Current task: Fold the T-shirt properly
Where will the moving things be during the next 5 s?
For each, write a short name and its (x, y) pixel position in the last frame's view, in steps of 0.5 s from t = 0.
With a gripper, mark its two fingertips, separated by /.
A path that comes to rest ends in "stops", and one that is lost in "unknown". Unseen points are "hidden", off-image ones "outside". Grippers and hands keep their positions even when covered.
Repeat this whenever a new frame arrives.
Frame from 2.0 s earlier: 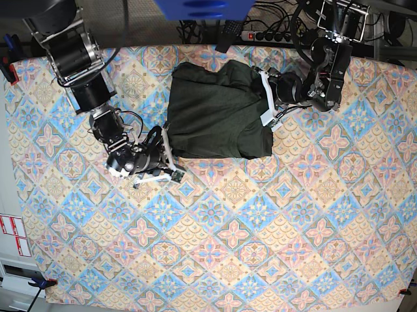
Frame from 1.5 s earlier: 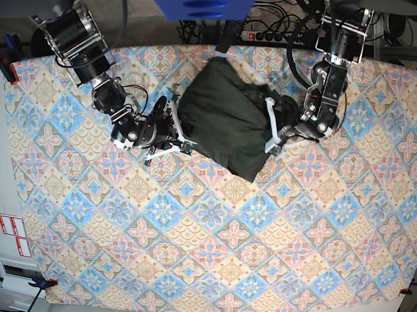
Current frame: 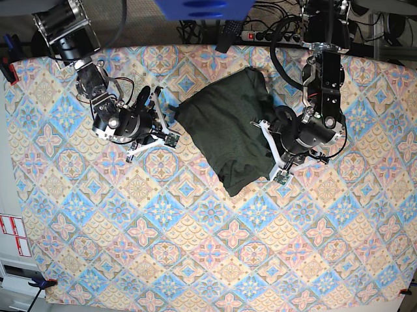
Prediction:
dark green T-shirt: (236, 129) (236, 129) (236, 129) (236, 129) (236, 129) (237, 130) (238, 130) (221, 141) (191, 158) (161, 176) (155, 179)
robot's left gripper: (276, 151)/(271, 148) (271, 140)/(266, 138) (291, 125)/(286, 124) (342, 129)/(338, 130) (361, 109)/(357, 110) (360, 109)/(356, 111) (360, 110)/(356, 112) (359, 110)/(356, 112) (359, 111)/(355, 113) (359, 111)/(356, 113) (352, 113)/(348, 115)
robot's right gripper: (158, 123)/(157, 126) (158, 125)/(156, 128) (159, 125)/(157, 128) (210, 115)/(209, 119) (251, 108)/(250, 112) (255, 106)/(253, 109) (257, 102)/(256, 104) (237, 119)/(236, 121) (197, 143)/(195, 145) (167, 167)/(164, 169) (156, 158)/(154, 160)

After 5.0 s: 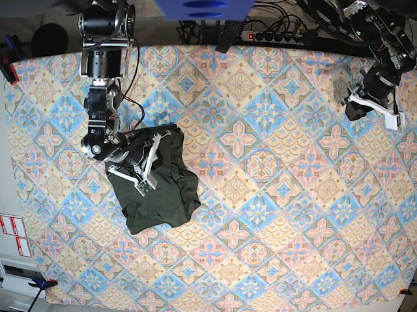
dark green T-shirt: (155, 179) (155, 178) (156, 174) (159, 173) (161, 171) stops
robot's left gripper: (352, 113)/(348, 115) (345, 119)/(341, 120) (345, 118)/(341, 120) (346, 119)/(342, 120) (347, 116)/(343, 117) (345, 86)/(344, 86) (342, 42)/(341, 42) (331, 12)/(330, 12) outside outside (279, 1)/(279, 1)
robot's right gripper: (156, 158)/(154, 160) (150, 147)/(147, 149) (176, 131)/(174, 132) (189, 130)/(187, 132) (169, 135)/(168, 137) (120, 99)/(120, 100) (84, 42)/(83, 42) outside outside outside outside

